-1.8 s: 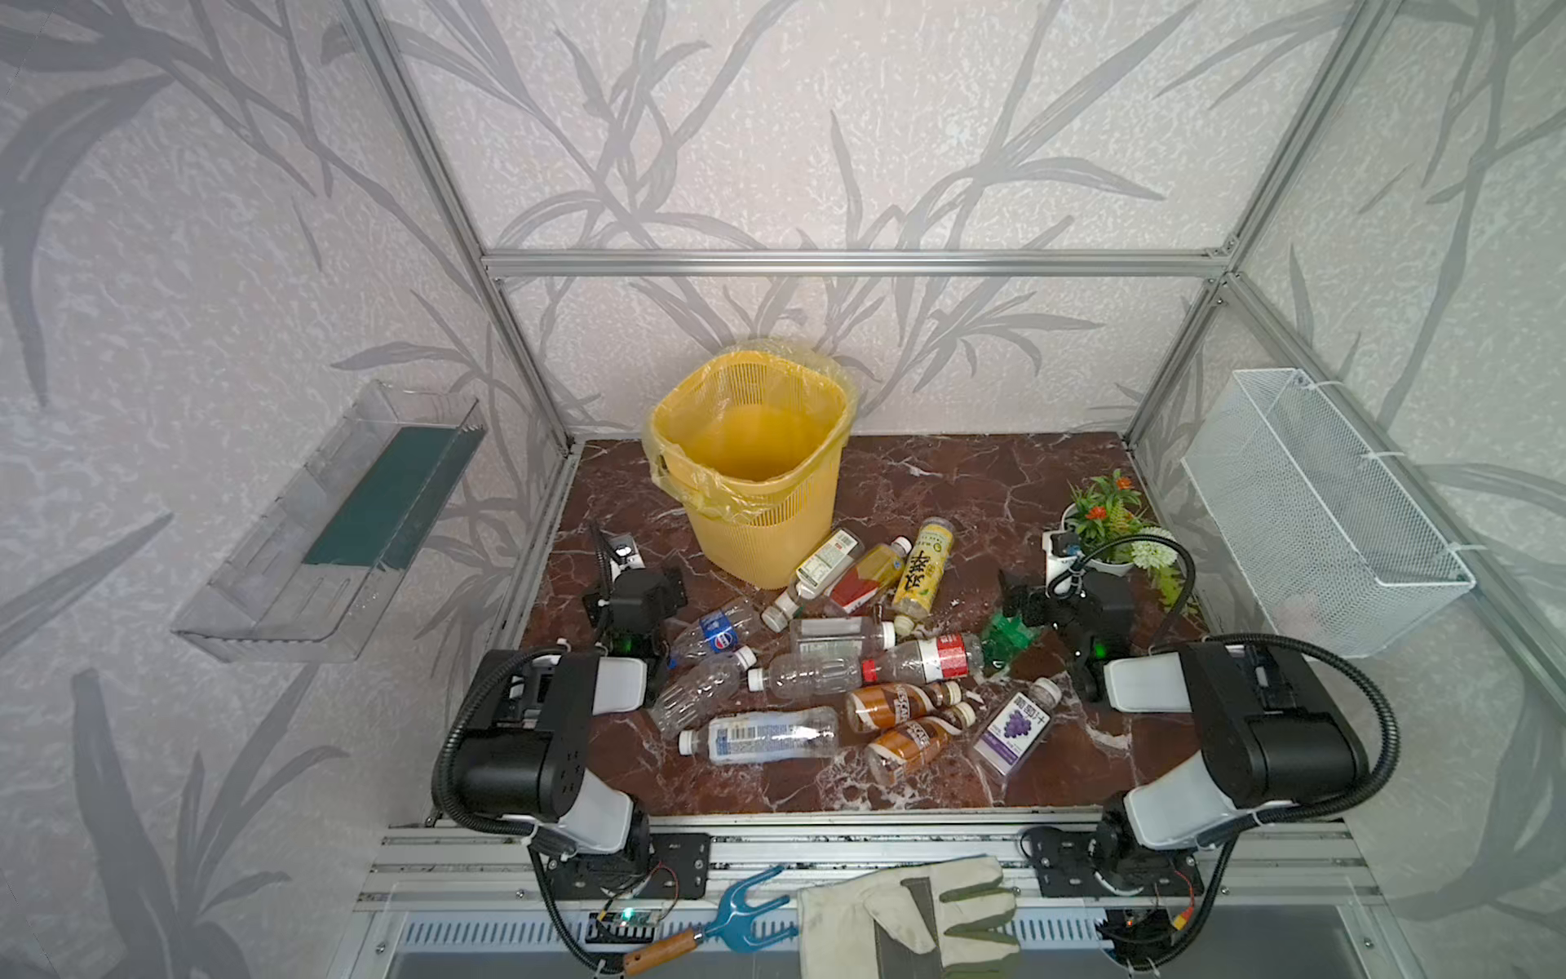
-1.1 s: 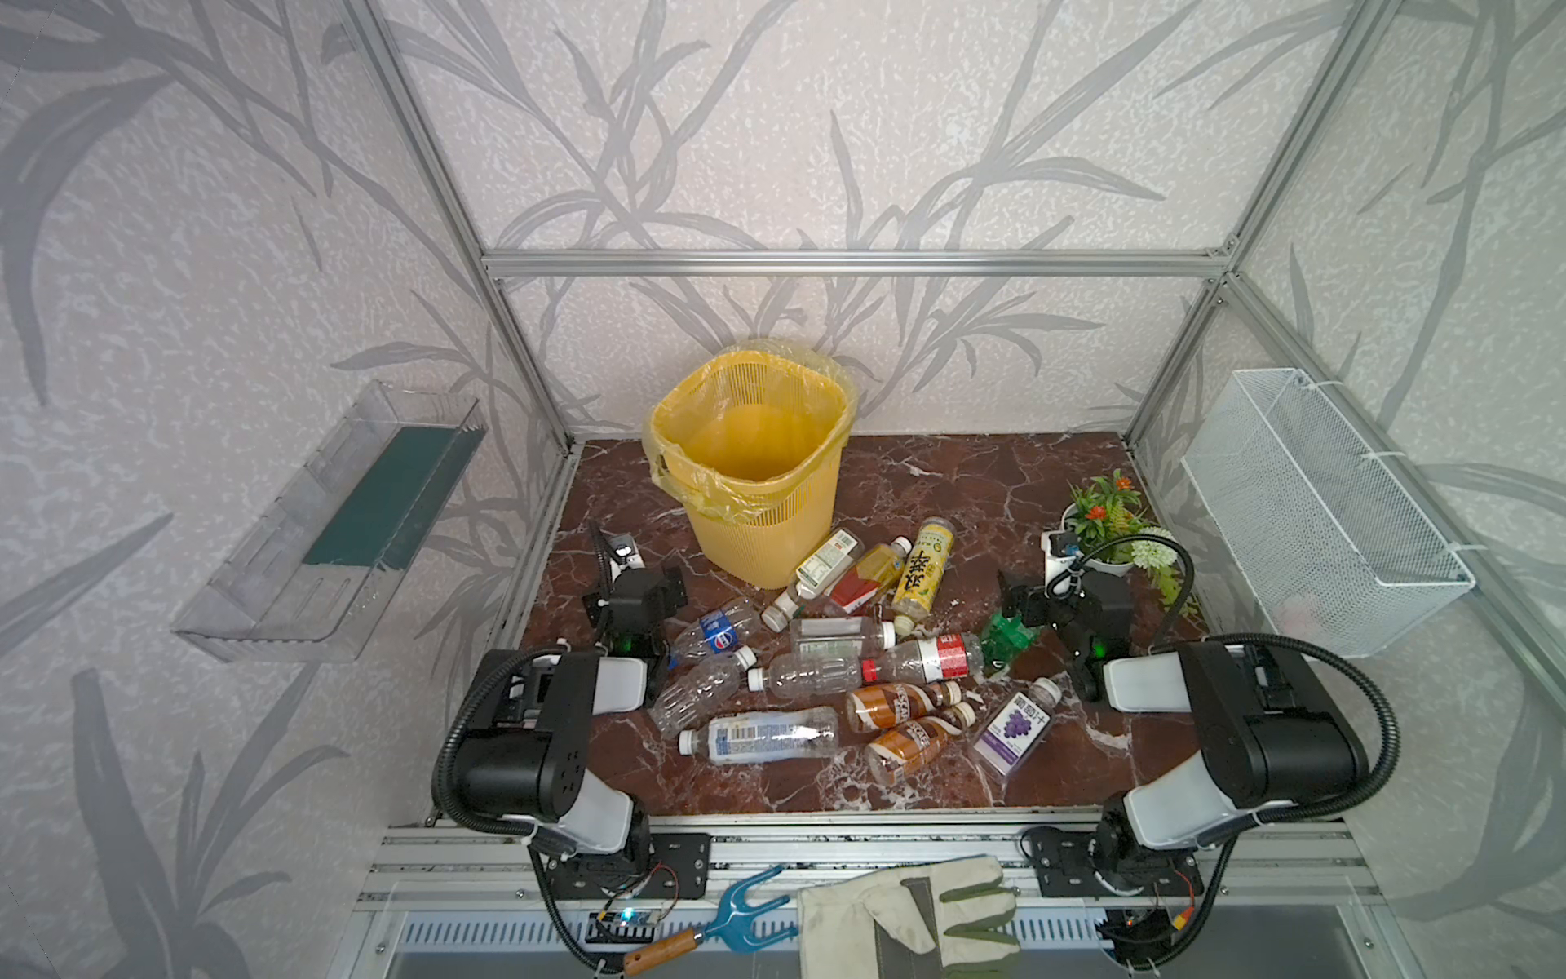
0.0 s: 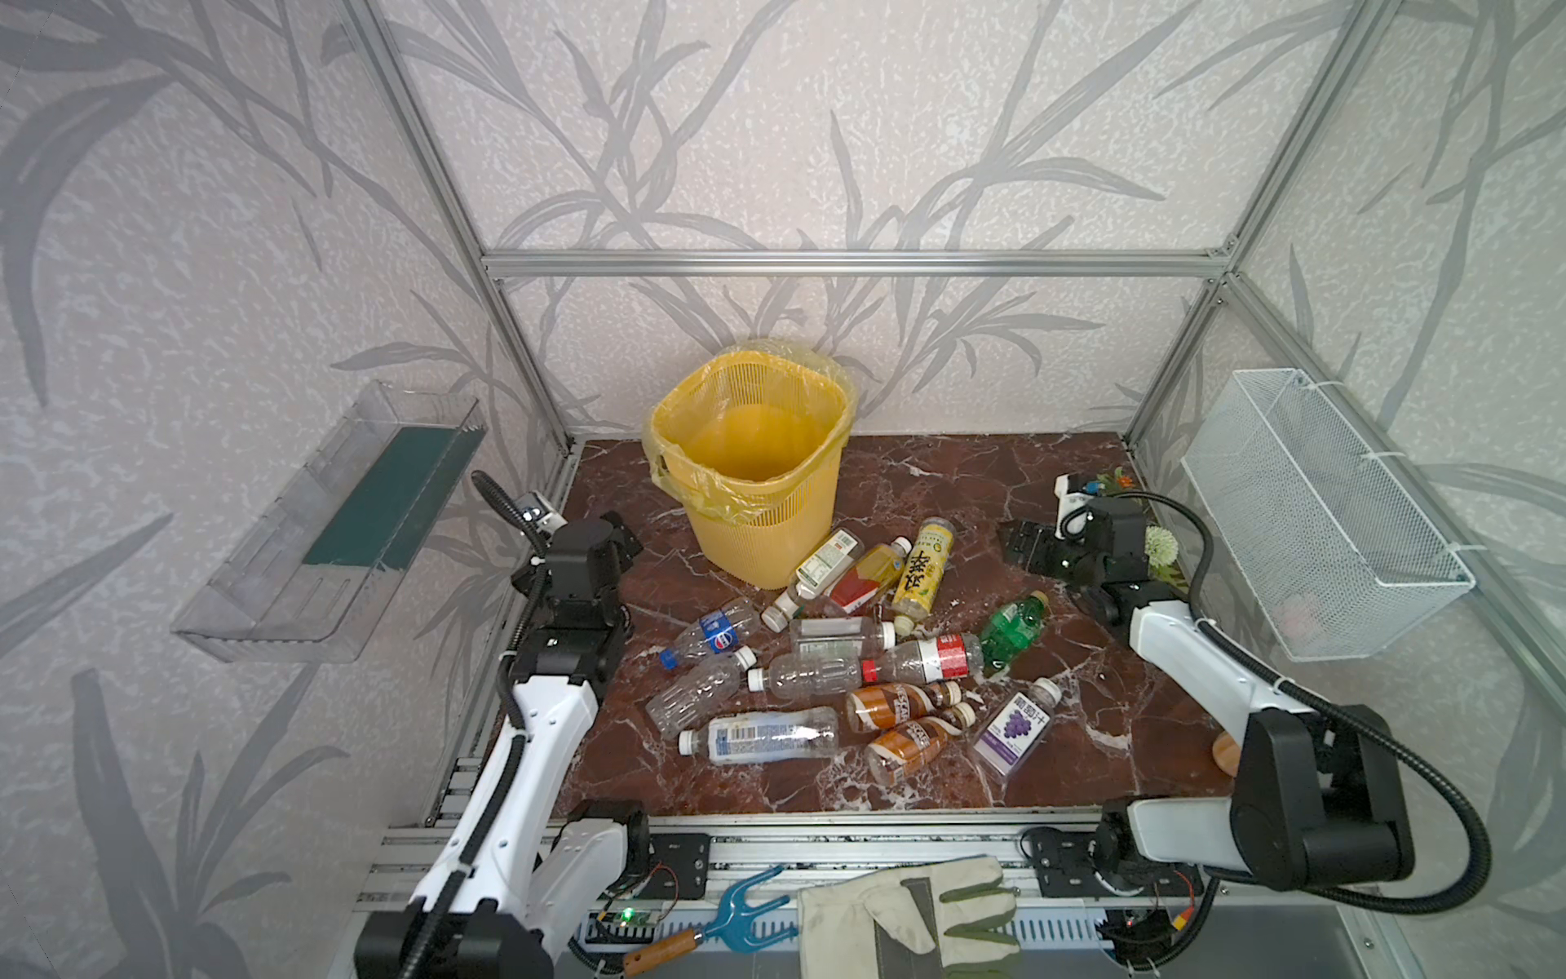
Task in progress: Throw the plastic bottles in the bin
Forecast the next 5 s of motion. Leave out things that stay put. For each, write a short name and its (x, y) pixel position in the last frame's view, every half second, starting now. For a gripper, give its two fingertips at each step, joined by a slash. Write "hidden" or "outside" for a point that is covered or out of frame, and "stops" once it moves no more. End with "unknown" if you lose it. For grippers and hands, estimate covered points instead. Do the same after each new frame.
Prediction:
yellow-label bottle: (923, 570) (921, 570) (926, 571) (932, 573) (955, 522) (931, 420) (794, 449) hidden hidden hidden hidden
left gripper: (609, 514)/(636, 543) (620, 552)/(647, 580) (627, 571)/(654, 599) (631, 575)/(660, 605) (634, 573)/(661, 605) (638, 571)/(663, 607) (641, 568)/(665, 605) (637, 568)/(663, 609) (700, 593)/(725, 636) (799, 645)/(806, 707) (802, 674)/(804, 742)
right gripper: (1001, 524)/(1006, 553) (952, 533)/(948, 565) (925, 543)/(931, 573) (918, 551)/(939, 575) (938, 510)/(962, 529) (916, 402)/(940, 434) (807, 342)/(846, 387) (873, 373)/(906, 416) (949, 485)/(975, 521) (1007, 552)/(1029, 590) (1013, 556)/(1035, 596)

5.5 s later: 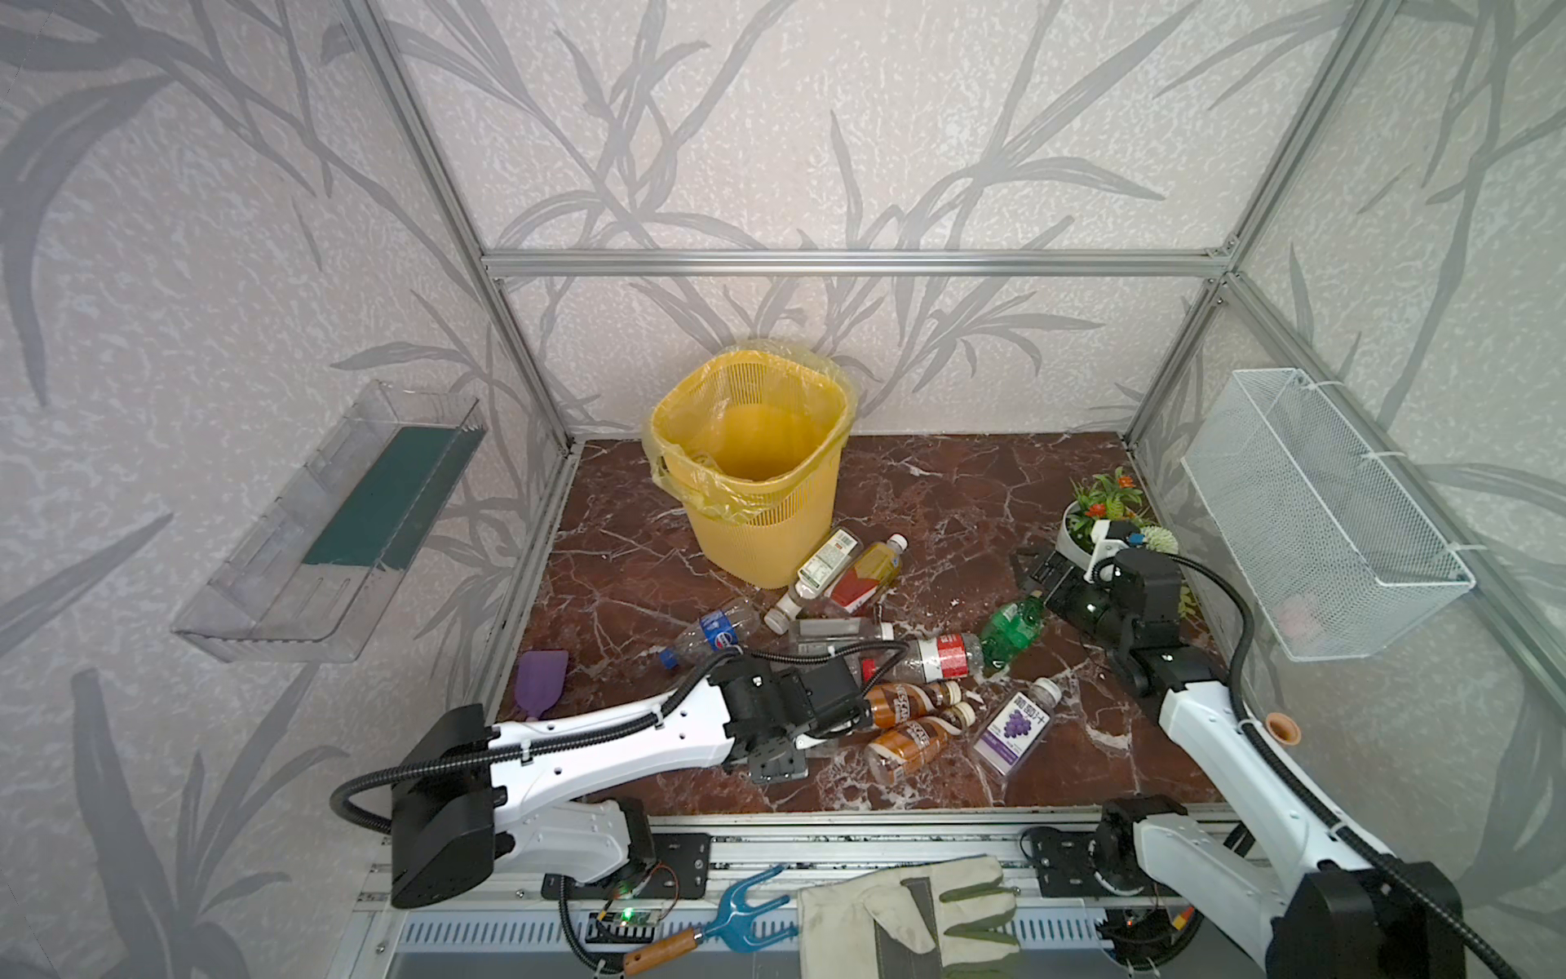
clear bottle with pale blue label: (761, 737) (761, 738) (761, 741) (761, 745) (757, 689) (755, 611) (735, 445) hidden hidden hidden hidden
left gripper: (788, 698)/(788, 769) (785, 702)/(787, 773) (784, 707)/(786, 775) (786, 717)/(790, 772) (761, 661)/(785, 717) (732, 587)/(784, 641) (697, 438)/(770, 471) (721, 373)/(758, 371) (695, 430)/(740, 422) (685, 528)/(739, 521) (650, 551)/(701, 544)
right gripper: (1013, 556)/(1035, 597) (1013, 556)/(1035, 597) (1014, 556)/(1035, 597) (1015, 556)/(1037, 597) (1013, 554)/(1035, 596) (1009, 553)/(1031, 595) (1008, 553)/(1030, 595) (1010, 553)/(1032, 595) (1027, 581)/(1049, 621) (1026, 633)/(1046, 672) (1001, 689)/(1036, 725)

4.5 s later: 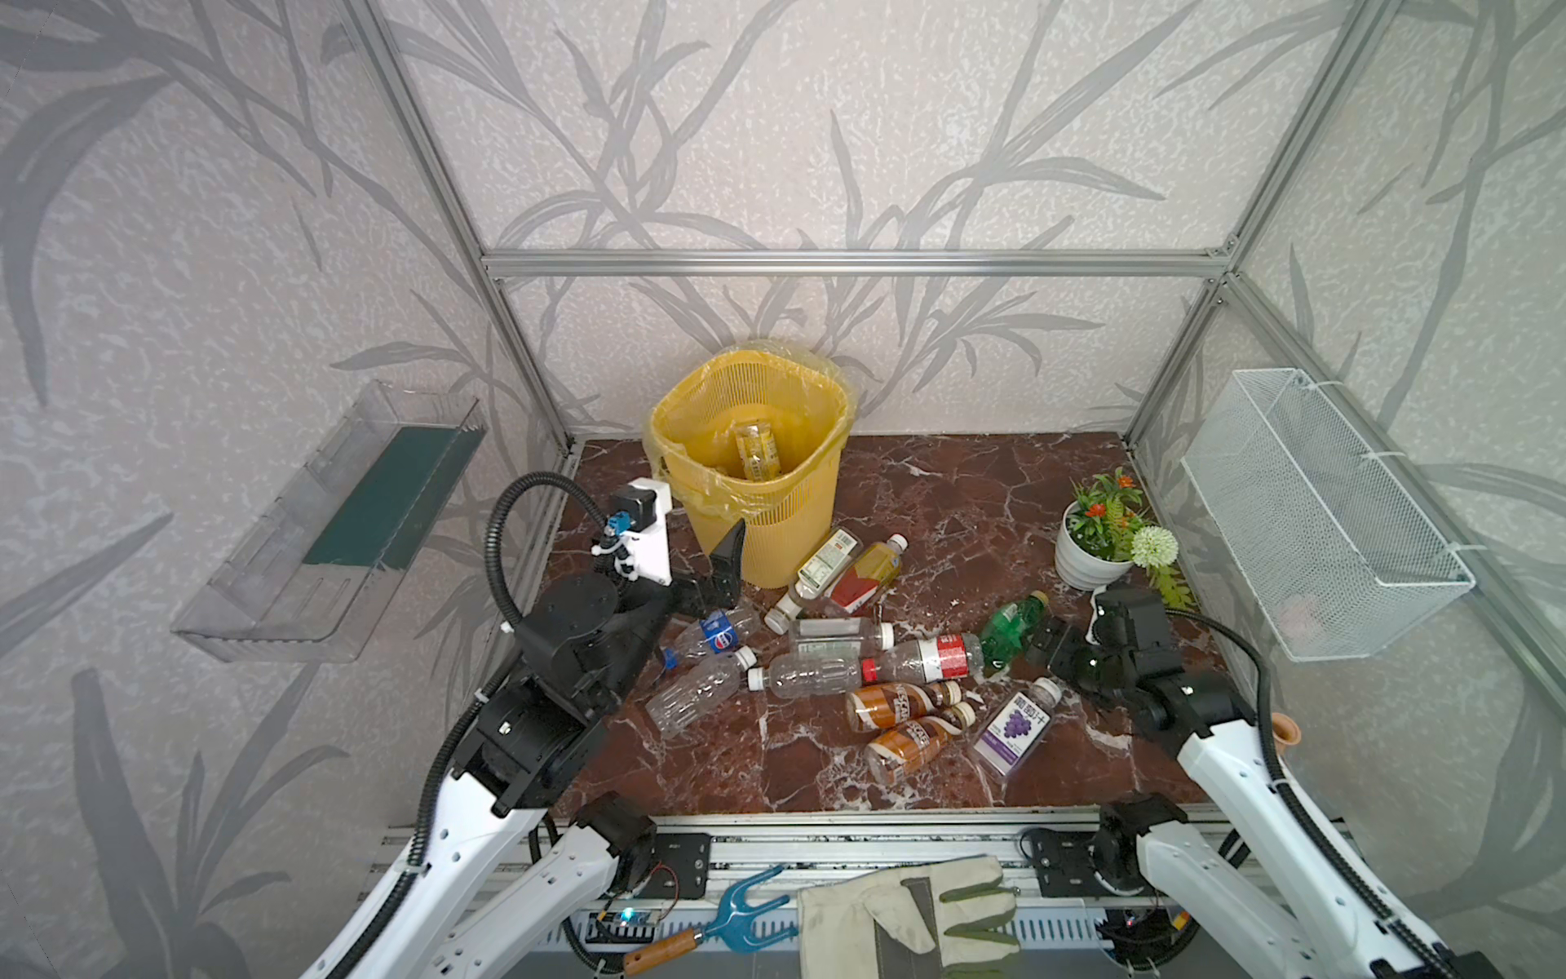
purple grape-label bottle: (1015, 727) (1015, 727) (1017, 733) (1021, 734) (1007, 650) (985, 534) hidden hidden hidden hidden hidden
left gripper: (688, 526)/(741, 519) (651, 551)/(702, 543) (635, 558)/(689, 553) (638, 578)/(689, 575) (633, 591)/(674, 581) (622, 599)/(652, 578) (622, 603)/(652, 582) (622, 607)/(653, 587) (638, 627)/(670, 625) (658, 651)/(691, 672) (671, 666)/(711, 690)
right gripper: (1028, 629)/(1047, 668) (1001, 688)/(1035, 724) (999, 705)/(1043, 738) (1002, 713)/(1045, 743) (991, 628)/(1028, 657) (975, 510)/(1005, 539) (921, 419)/(955, 458) (877, 350)/(915, 394) (925, 425)/(957, 469) (970, 506)/(997, 546) (983, 543)/(1012, 583)

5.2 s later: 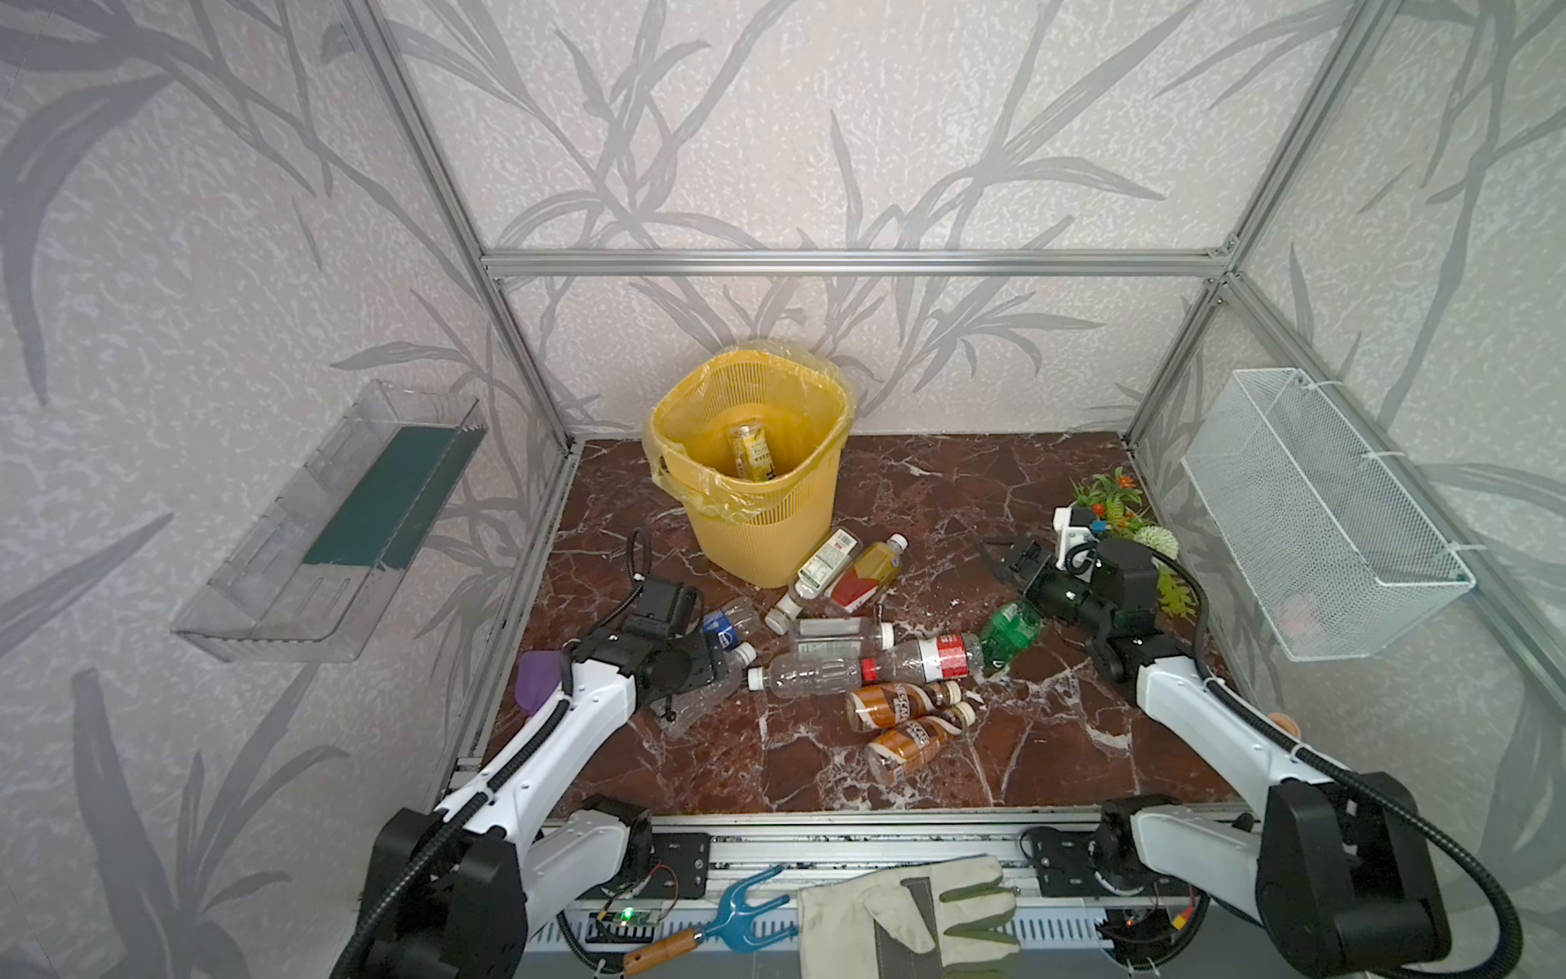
clear bottle with white and blue cap: (702, 693) (707, 700) (711, 700) (715, 700) (716, 678) (700, 610) (695, 454) (778, 447) stops
left gripper: (675, 671)/(717, 690) (678, 690)/(734, 700) (682, 698)/(740, 704) (690, 700)/(744, 705) (688, 682)/(744, 687) (669, 620)/(727, 622) (658, 468)/(722, 457) (728, 415)/(762, 410) (679, 475)/(729, 469) (733, 574)/(772, 592) (810, 651)/(821, 721)
right gripper: (981, 546)/(1011, 587) (979, 546)/(1011, 587) (981, 546)/(1013, 589) (981, 546)/(1013, 590) (981, 546)/(1013, 590) (984, 549)/(1016, 593) (987, 551)/(1019, 595) (995, 556)/(1023, 602) (1003, 577)/(1028, 618) stops

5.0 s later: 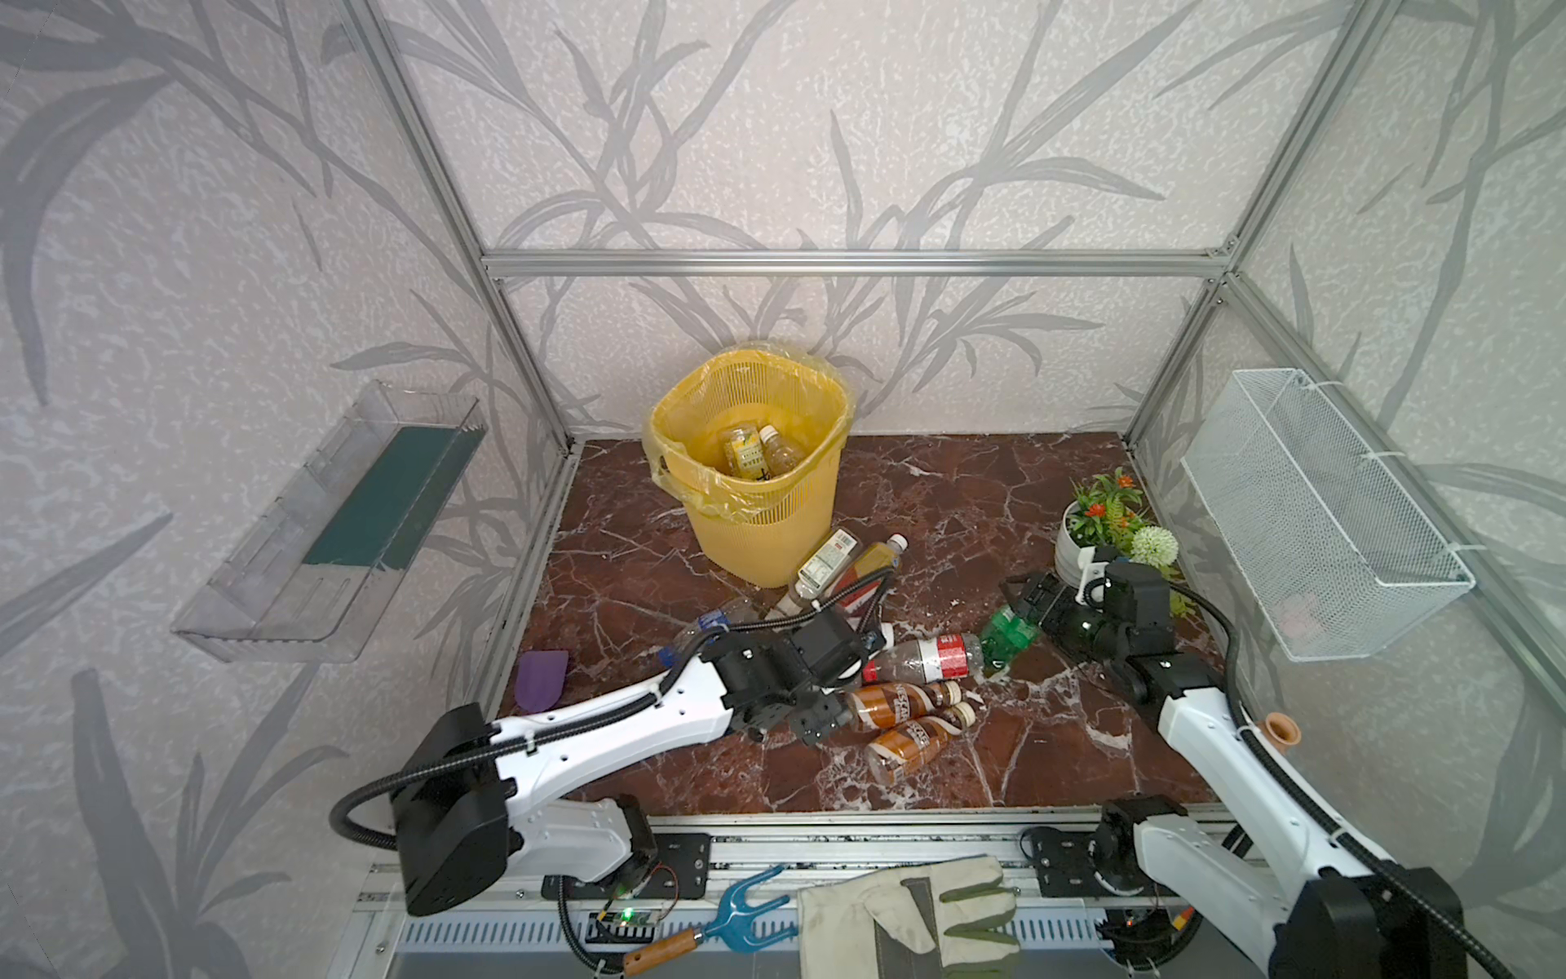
clear bottle with white cap: hidden hidden hidden (812, 690) (815, 671) (776, 583) (741, 443) hidden hidden hidden hidden
left gripper: (815, 656)/(825, 729) (809, 651)/(816, 721) (805, 654)/(811, 718) (807, 668)/(817, 724) (805, 649)/(820, 705) (746, 570)/(795, 629) (705, 453)/(778, 472) (708, 441)/(771, 445) (739, 498)/(794, 502) (837, 612)/(872, 653) (918, 693)/(937, 756)

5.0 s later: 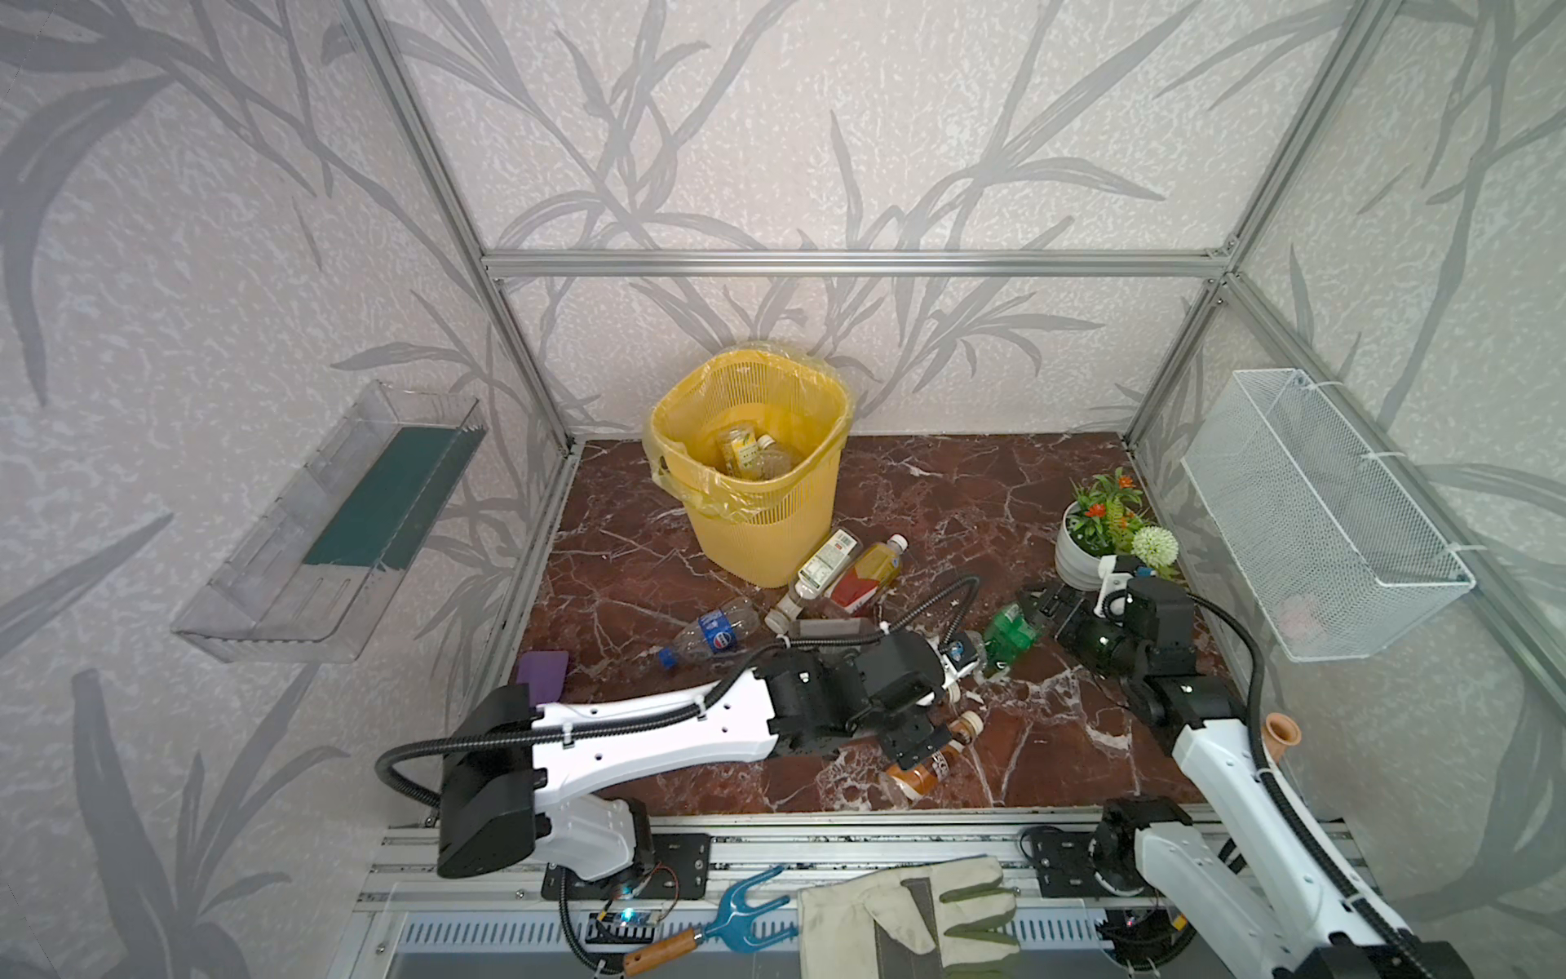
brown coffee bottle: (932, 759) (932, 759) (932, 759) (932, 759) hidden hidden hidden (816, 485) (724, 348) (732, 428) (717, 448)
left gripper: (918, 693)/(937, 756) (918, 727)/(942, 788) (918, 732)/(944, 791) (918, 739)/(940, 793) (918, 751)/(935, 803) (907, 725)/(926, 774) (857, 618)/(896, 665) (775, 507)/(836, 541) (714, 370)/(756, 370) (734, 431)/(778, 421) (688, 524)/(744, 519)

